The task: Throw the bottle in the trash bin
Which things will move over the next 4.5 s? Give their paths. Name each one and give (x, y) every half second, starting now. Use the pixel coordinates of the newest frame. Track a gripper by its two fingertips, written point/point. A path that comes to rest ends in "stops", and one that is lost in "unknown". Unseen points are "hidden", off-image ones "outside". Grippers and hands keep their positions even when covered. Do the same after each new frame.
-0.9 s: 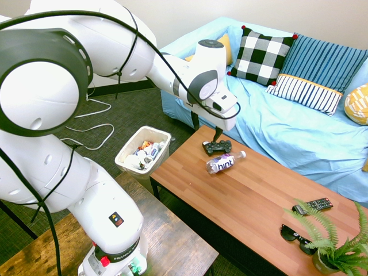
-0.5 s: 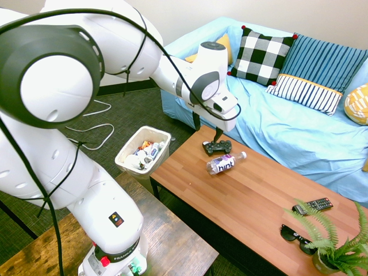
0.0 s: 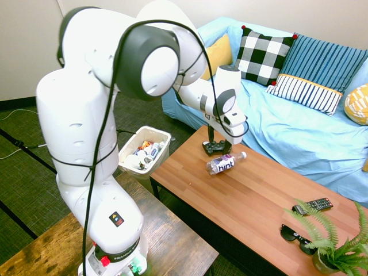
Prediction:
clear plastic Hint bottle: (225, 163) (225, 163) (225, 163) (225, 163) (226, 163) (226, 159) (209, 132) (174, 114) (161, 117) (147, 119)
robot gripper: (211, 141)/(226, 154) (218, 151)/(229, 162) (220, 156)/(230, 168) (222, 159)/(231, 171) (223, 159)/(230, 170) (224, 155)/(231, 165) (206, 128)/(215, 137) (173, 109)/(183, 116) (158, 112)/(169, 119) (144, 115)/(155, 121)

